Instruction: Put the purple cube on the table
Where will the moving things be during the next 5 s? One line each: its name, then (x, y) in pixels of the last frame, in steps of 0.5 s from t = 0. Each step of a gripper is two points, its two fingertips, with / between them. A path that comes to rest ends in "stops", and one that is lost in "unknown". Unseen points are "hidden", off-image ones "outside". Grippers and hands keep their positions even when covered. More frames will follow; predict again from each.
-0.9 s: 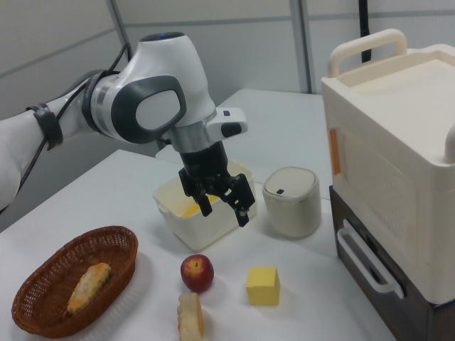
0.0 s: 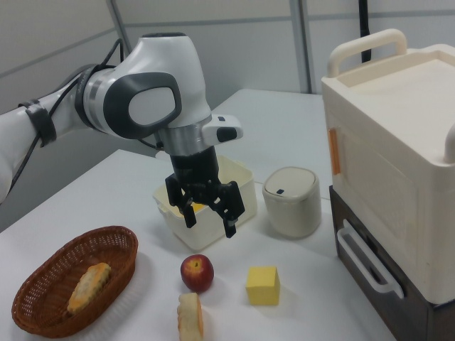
gripper: (231, 235)/(194, 227) (233, 250)/(195, 238) (266, 312)/(227, 292) outside outside outside outside outside outside outside (259, 339)/(239, 328)

